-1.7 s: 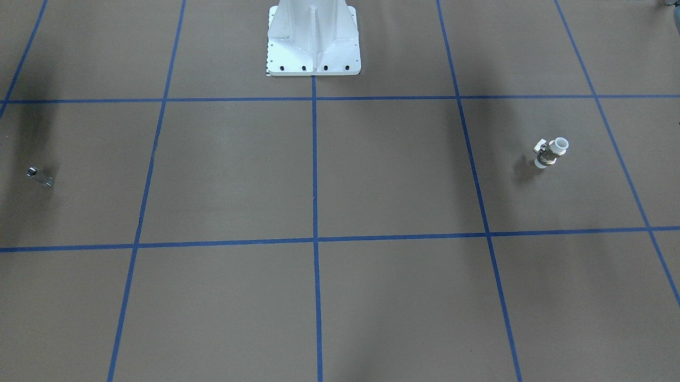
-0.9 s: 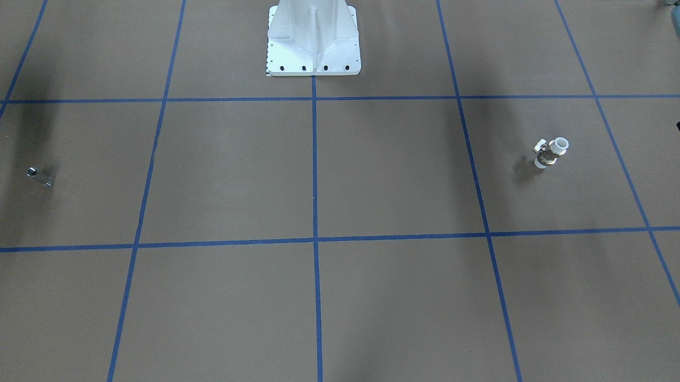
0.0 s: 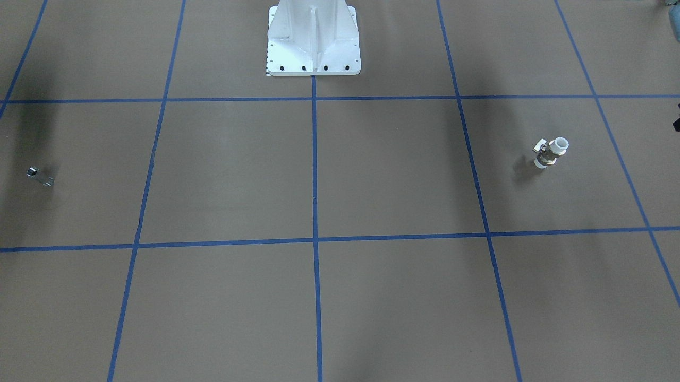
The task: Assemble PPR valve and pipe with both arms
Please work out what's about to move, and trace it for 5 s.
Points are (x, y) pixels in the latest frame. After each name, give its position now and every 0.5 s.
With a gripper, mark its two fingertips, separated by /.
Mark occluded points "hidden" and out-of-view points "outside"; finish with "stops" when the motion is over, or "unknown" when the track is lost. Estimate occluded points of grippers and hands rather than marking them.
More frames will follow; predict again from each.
robot's left gripper: outside/(677, 128) (643, 137)/(604, 133) (584, 138)/(548, 135) (571, 139)/(537, 137) (571, 143)/(539, 142) (567, 144)/(541, 143) (567, 144)/(543, 144) (566, 144)/(543, 143) (568, 144)/(546, 143) (568, 144)/(550, 144) (567, 150)/(553, 150)

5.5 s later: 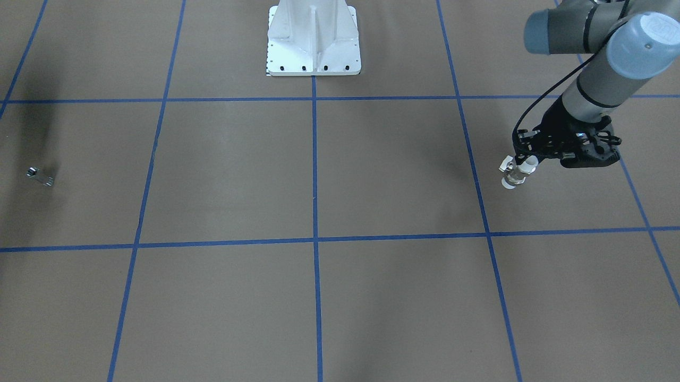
white PPR valve: (517, 172) (431, 172) (345, 172) (314, 173) stops
robot's left gripper: (534, 161)/(518, 161) (431, 154)/(416, 155) (346, 160)/(330, 163) (319, 164)/(304, 167) (320, 168)/(305, 170) (321, 167)/(306, 169) (321, 167)/(306, 169) (326, 167)/(303, 170) (340, 158)/(304, 162) (415, 140)/(377, 140) (498, 136)/(461, 133)
robot's right gripper: outside outside outside outside outside outside outside outside outside (6, 168)/outside (45, 170)/(5, 179)

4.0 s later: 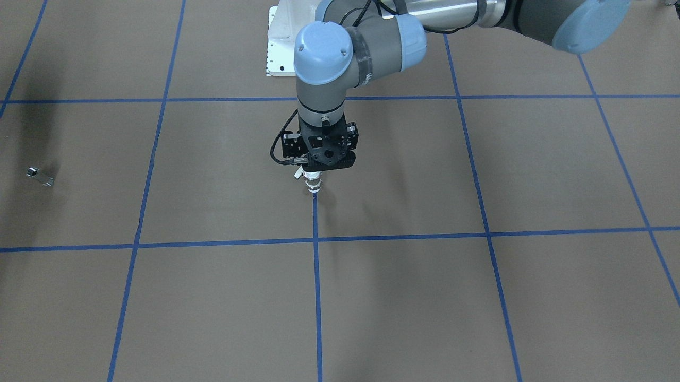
small metal pipe fitting: (39, 176) (39, 176) (39, 176) (39, 176) (39, 176) (42, 177) (56, 182) (70, 187) (88, 192) (183, 186) (258, 178)
robot's left gripper: (339, 158)/(302, 163) (411, 140)/(374, 141) (497, 136)/(459, 133) (509, 136)/(472, 133) (510, 136)/(472, 133) (509, 137)/(472, 134) (510, 137)/(472, 135) (510, 138)/(473, 135) (513, 137)/(475, 135) (518, 139)/(481, 137) (530, 146)/(493, 143)
robot's right gripper: outside (3, 168)/outside (44, 170)/(5, 179) (48, 172)/(11, 180) (49, 173)/(14, 182) (48, 176)/(17, 183) (41, 180)/(25, 184) (45, 180)/(33, 184) (84, 194)/(70, 197) (180, 193)/(166, 194) (282, 178)/(268, 178)

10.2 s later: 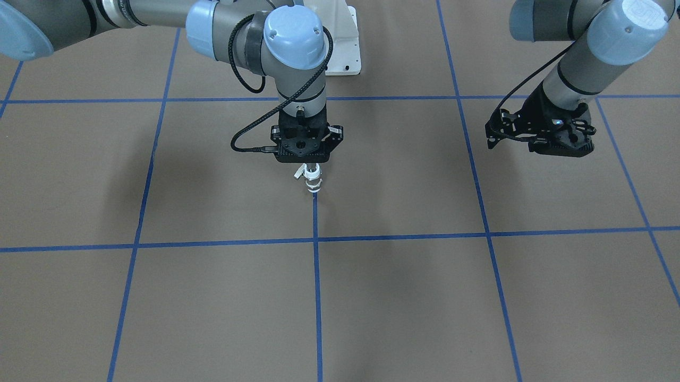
robot's left gripper: (529, 148)/(491, 145) (529, 148)/(491, 145) (529, 148)/(491, 145) (529, 148)/(491, 145) (529, 148)/(491, 145) (529, 148)/(490, 145) (529, 148)/(490, 145) (537, 147)/(498, 143) (614, 139)/(570, 132) outside/(639, 116) outside/(658, 122)
robot's right gripper: (317, 163)/(304, 163) (316, 162)/(304, 162) (317, 162)/(305, 162) (317, 162)/(305, 162) (318, 162)/(304, 162) (329, 159)/(293, 160) (324, 156)/(282, 157) (242, 164)/(197, 165) (127, 185)/(77, 190) (26, 183)/outside outside

